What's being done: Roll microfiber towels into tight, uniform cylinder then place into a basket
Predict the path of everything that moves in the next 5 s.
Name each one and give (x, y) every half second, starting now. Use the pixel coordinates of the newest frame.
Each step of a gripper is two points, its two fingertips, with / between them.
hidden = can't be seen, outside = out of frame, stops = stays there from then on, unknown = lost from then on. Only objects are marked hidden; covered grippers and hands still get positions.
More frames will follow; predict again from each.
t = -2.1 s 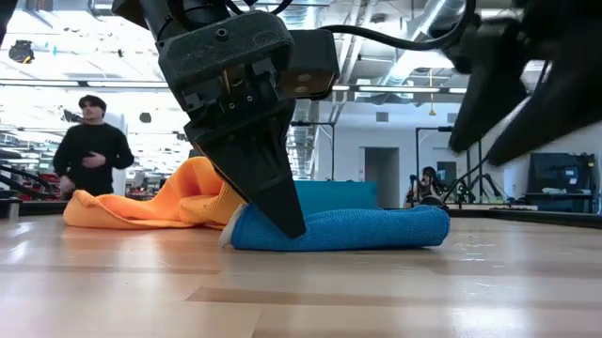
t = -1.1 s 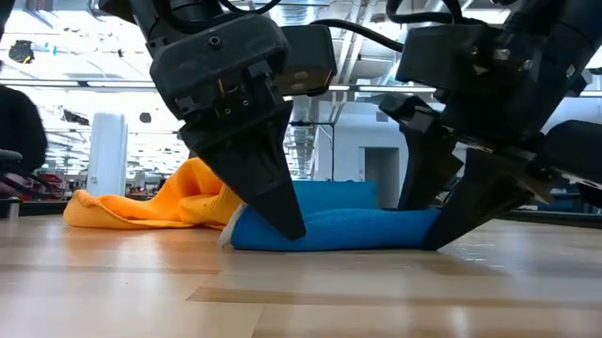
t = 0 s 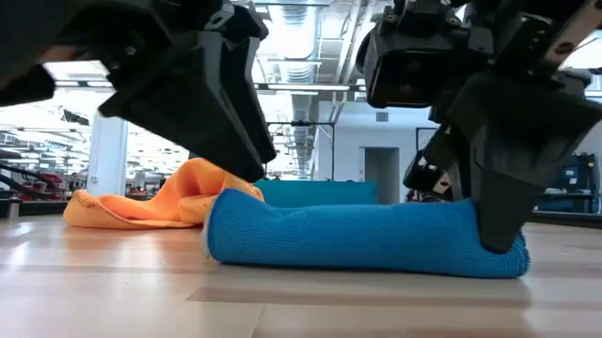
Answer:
blue microfiber towel: (365, 237) (343, 234) (357, 235) (371, 237) (418, 242) (450, 210) (442, 239) (445, 248) (451, 243) stops
robot's left gripper: (268, 155)/(254, 171) (262, 190)/(233, 211) (271, 211)/(253, 237) (284, 230)/(265, 258) (290, 255)/(285, 264) (245, 225)/(242, 217) (275, 212)/(276, 202) (267, 238)/(269, 206) (222, 227)/(210, 205) (335, 131)/(320, 96) (357, 212)/(353, 206)
robot's right gripper: (484, 249)/(478, 252) (445, 237)/(442, 241) (460, 245)/(458, 247) (467, 246)/(464, 248) (533, 247)/(527, 251) outside outside (586, 259)/(584, 265) (584, 261)/(582, 266) stops

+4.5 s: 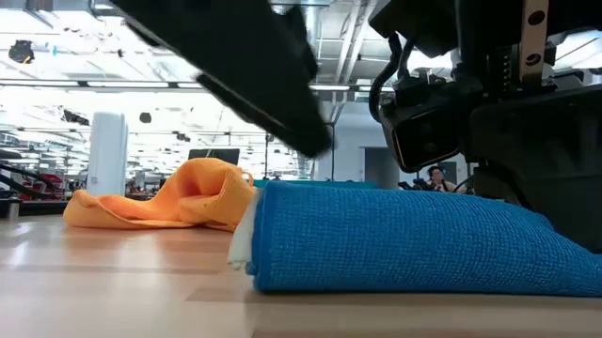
blue microfiber towel: (451, 243) (451, 246) (448, 249) (435, 245) (423, 241) (410, 237) (408, 238) (403, 238) (396, 231) stops
robot's left gripper: (335, 131)/(320, 96) (357, 212)/(353, 206) (320, 235)/(317, 233) (305, 245)/(307, 243) (302, 246)/(304, 245) (301, 247)/(304, 246) (301, 248)/(304, 247) (300, 214)/(301, 213) (360, 83)/(361, 69) (365, 181)/(369, 186) (343, 215)/(343, 222)
robot's right gripper: (581, 261)/(580, 266) (581, 261)/(579, 268) (597, 256)/(588, 279) outside/(582, 257) (595, 98)/(531, 134) (548, 210)/(503, 205) (481, 201)/(465, 199) (482, 254)/(471, 251) (469, 257)/(461, 255) (471, 259)/(463, 256) (477, 261)/(468, 259)

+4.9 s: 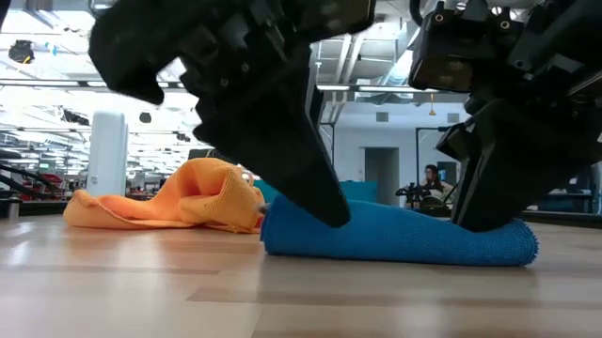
robot's left gripper: (349, 211)/(349, 218) (325, 240)/(325, 249) (320, 230)/(320, 238) (321, 212)/(322, 219) (300, 249)/(305, 252) (287, 261)/(297, 258) (308, 252)/(323, 248) (311, 250)/(325, 247) (310, 251)/(324, 247) (311, 250)/(325, 247) (319, 242)/(331, 239)
robot's right gripper: (474, 260)/(465, 258) (478, 261)/(469, 259) (483, 263)/(473, 261) (485, 263)/(475, 261) (485, 264)/(477, 263) (490, 223)/(472, 226) (519, 108)/(493, 119) (447, 173)/(425, 174) (406, 207)/(390, 209) (390, 229)/(380, 230) (411, 264)/(403, 263)

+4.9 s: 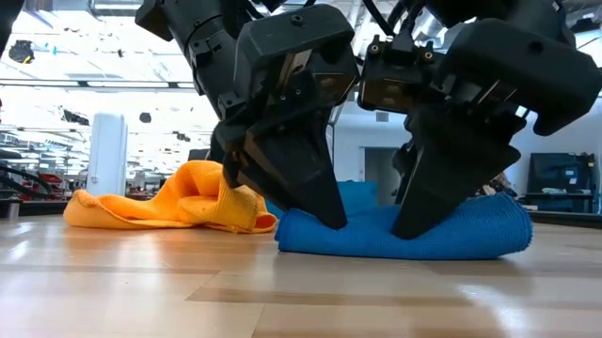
blue microfiber towel: (404, 231) (404, 229) (410, 227) (411, 227) (391, 183) (353, 125) (329, 103) (325, 90) (311, 143) (310, 185) (312, 202)
robot's left gripper: (317, 245)/(329, 243) (325, 224)/(334, 220) (277, 177)/(281, 176) (229, 176)/(233, 174) (220, 110)/(224, 102) (228, 99)/(231, 89) (229, 98)/(232, 87) (236, 110)/(240, 100) (226, 119)/(230, 110) stops
robot's right gripper: (410, 263)/(400, 262) (413, 266)/(411, 266) (419, 257)/(416, 257) (422, 255)/(419, 255) (397, 216)/(394, 217) (346, 114)/(346, 117) (323, 108)/(324, 109) (322, 91)/(323, 91) (306, 149)/(306, 149) (314, 195)/(314, 195) (315, 197)/(315, 196)

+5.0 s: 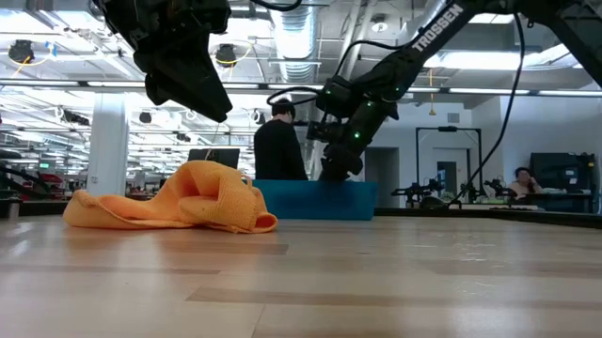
robot's left gripper: (225, 120)/(228, 112) (220, 123)/(224, 116) (218, 125)/(221, 119) (213, 127)/(215, 121) (203, 139)/(204, 134) (138, 158)/(128, 158) (109, 181)/(95, 189) (109, 204)/(96, 217) (95, 214)/(83, 227) (119, 201)/(118, 202) (128, 201)/(127, 203)
robot's right gripper: (315, 197)/(315, 196) (320, 194)/(320, 191) (344, 134)/(344, 136) (371, 95)/(362, 104) (379, 99)/(365, 106) (356, 104)/(350, 110) (357, 106)/(351, 112) (357, 107)/(352, 113) (357, 106)/(352, 112) (368, 115)/(360, 119) (373, 117)/(365, 122)

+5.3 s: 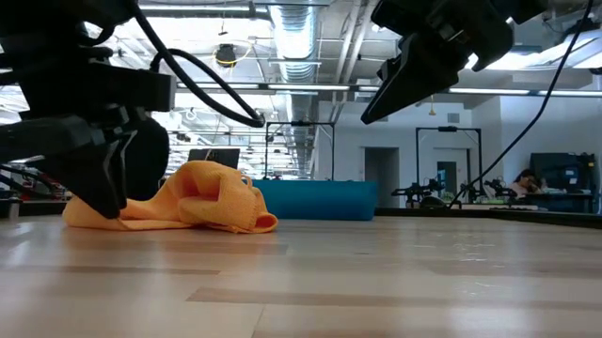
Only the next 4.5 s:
orange microfiber towel: (177, 200) (177, 200) (177, 190) (176, 139) (179, 111) (186, 115) (187, 116) (185, 117) (188, 118) (191, 120)
robot's left gripper: (119, 208)/(112, 216) (111, 211)/(99, 221) (106, 211)/(106, 212) (186, 83)/(186, 83) outside outside outside outside outside outside
robot's right gripper: (373, 117)/(365, 121) (372, 116)/(364, 121) (372, 116)/(364, 121) (384, 72)/(368, 82) outside/(353, 3) (346, 53)/(333, 61) (347, 156)/(333, 152) (359, 189)/(351, 186) (366, 207)/(358, 203) (372, 232)/(369, 229)

